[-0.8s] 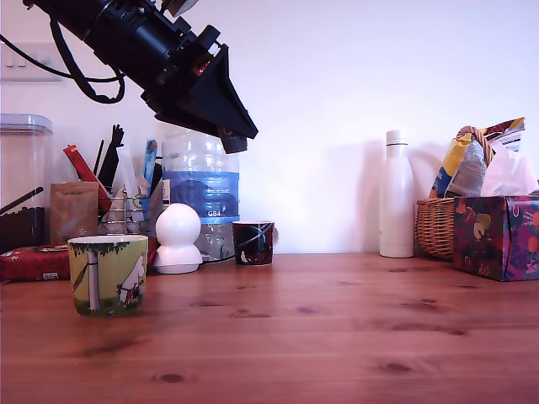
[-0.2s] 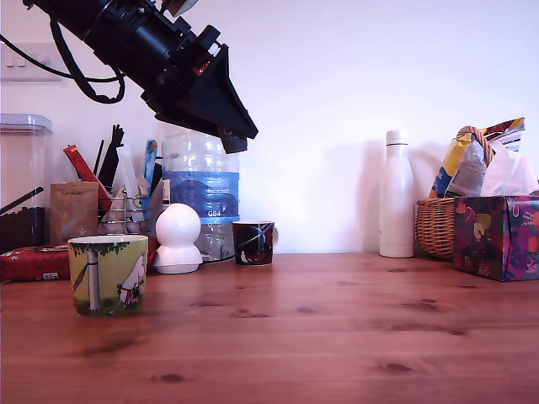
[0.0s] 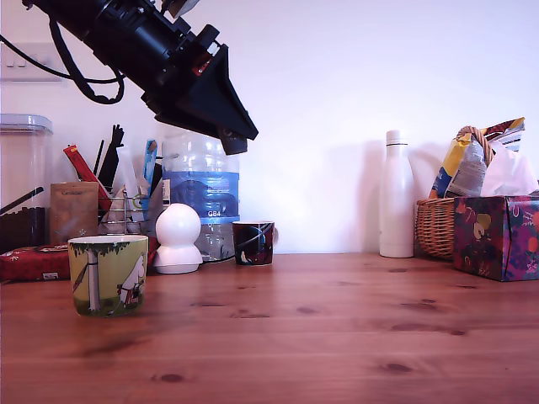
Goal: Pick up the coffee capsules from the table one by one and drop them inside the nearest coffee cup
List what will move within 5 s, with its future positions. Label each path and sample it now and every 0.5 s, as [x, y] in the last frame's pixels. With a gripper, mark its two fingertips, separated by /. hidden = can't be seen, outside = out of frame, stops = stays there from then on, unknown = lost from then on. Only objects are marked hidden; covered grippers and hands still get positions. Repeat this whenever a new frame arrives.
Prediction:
dark coffee capsule: [232, 141] [201, 161] [119, 138] [107, 153] [96, 167] [101, 190] [105, 212] hidden hidden hidden hidden
gripper: [240, 137]/[254, 133] [211, 159]/[224, 154] [126, 140]/[140, 135] [96, 165]/[110, 160] [99, 168]/[116, 164] [109, 212]/[127, 209] [111, 223]/[129, 221] [110, 226]/[128, 223] [108, 224]/[133, 221] [98, 225]/[141, 219] [122, 175]/[142, 170]

